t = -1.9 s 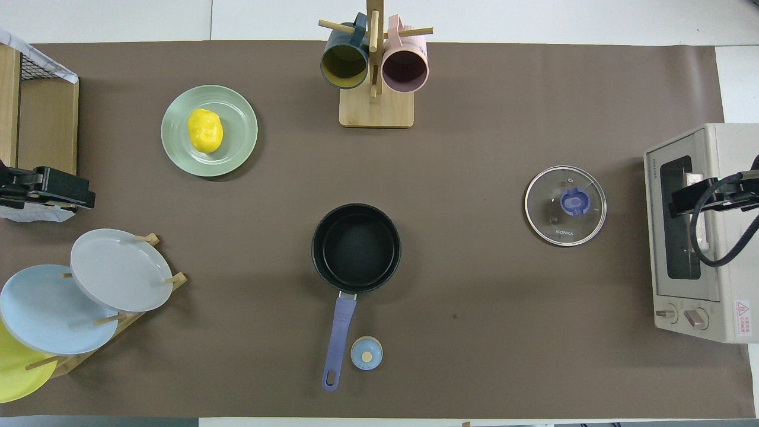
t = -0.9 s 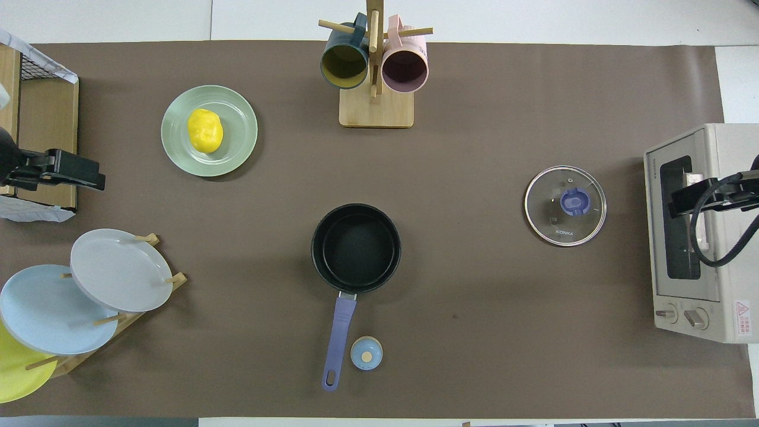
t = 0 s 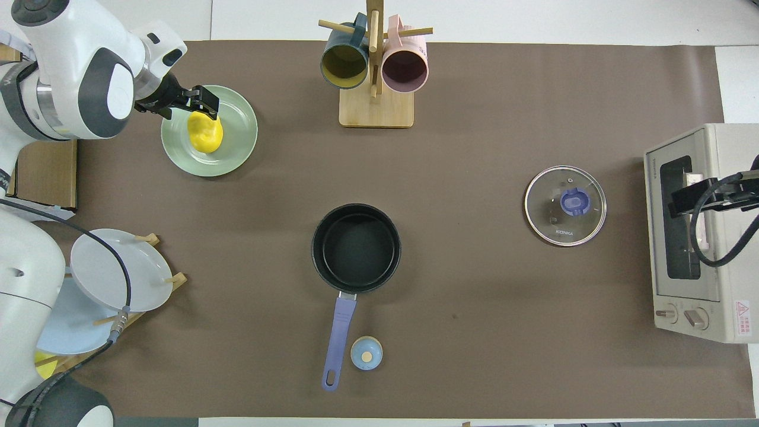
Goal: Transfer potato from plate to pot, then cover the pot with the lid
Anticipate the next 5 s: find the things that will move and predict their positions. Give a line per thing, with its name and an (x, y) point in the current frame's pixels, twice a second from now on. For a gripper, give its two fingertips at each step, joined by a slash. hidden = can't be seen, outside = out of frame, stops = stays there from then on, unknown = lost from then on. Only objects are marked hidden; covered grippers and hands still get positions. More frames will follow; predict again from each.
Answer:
yellow potato: (205, 130) (205, 130) (203, 130) (226, 148) (291, 198) (350, 243) (355, 248) (357, 254) stops
robot's left gripper: (211, 113)/(169, 113) (218, 118)/(177, 118) (215, 121)/(187, 122) (207, 110)/(174, 114) (338, 192)/(303, 199) (359, 227)/(328, 232) (366, 231)/(336, 235) (368, 241)/(339, 244) (371, 246)/(343, 249) (373, 245)/(339, 248) (366, 231)/(321, 234)
robot's right gripper: (740, 203)/(674, 210) (740, 204)/(674, 210) (686, 196)/(627, 206) (619, 193)/(571, 204) (602, 191)/(558, 199) (598, 202)/(557, 210) (590, 205)/(557, 211) (586, 204)/(557, 210) (586, 204)/(558, 210) (611, 195)/(578, 202) (592, 200)/(558, 209)

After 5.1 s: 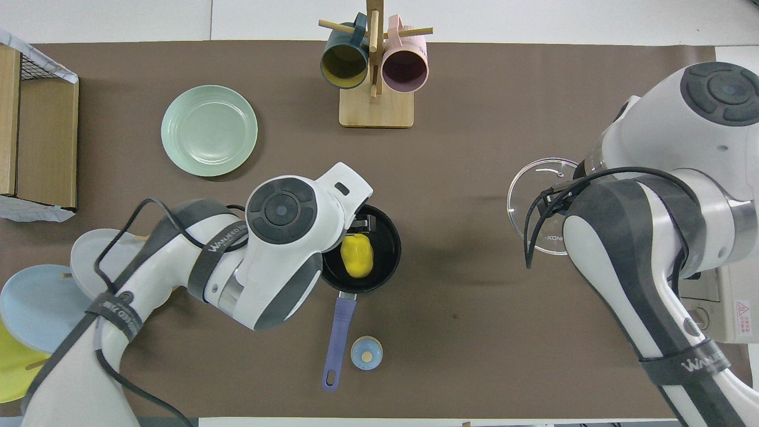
glass lid with blue knob: (555, 206) (466, 219) (374, 235) hidden hidden (358, 246) stops
robot's left gripper: (357, 224)/(310, 227) (215, 169)/(155, 171) (134, 181)/(70, 180) (120, 181)/(54, 181) (112, 185)/(47, 185) (114, 187)/(48, 187) (109, 192)/(42, 193) stops
robot's right gripper: (581, 202)/(546, 211) (494, 218)/(457, 222) (394, 236)/(358, 237) (375, 247)/(340, 247) (365, 261)/(332, 262) (369, 259)/(336, 259) (372, 255)/(339, 256) (371, 253)/(338, 255) stops

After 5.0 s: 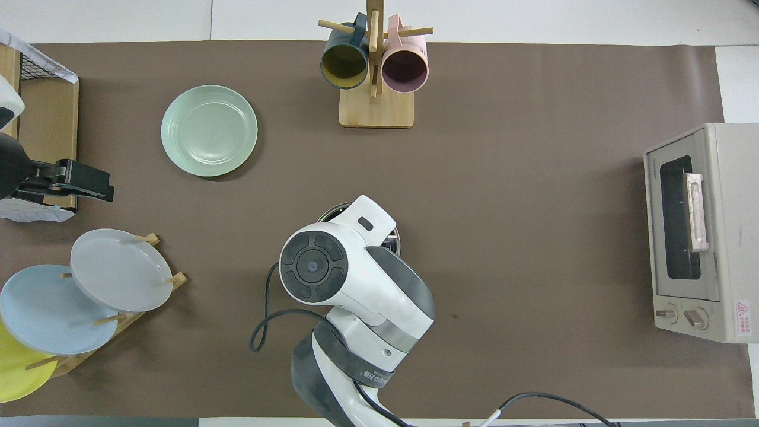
robot's right gripper: (369, 249)/(336, 251) (369, 249)/(336, 251) (373, 244)/(332, 247) (388, 224)/(339, 226) (480, 180)/(423, 188) (645, 179)/(578, 188) (710, 190)/(642, 199) (712, 194)/(644, 203) stops

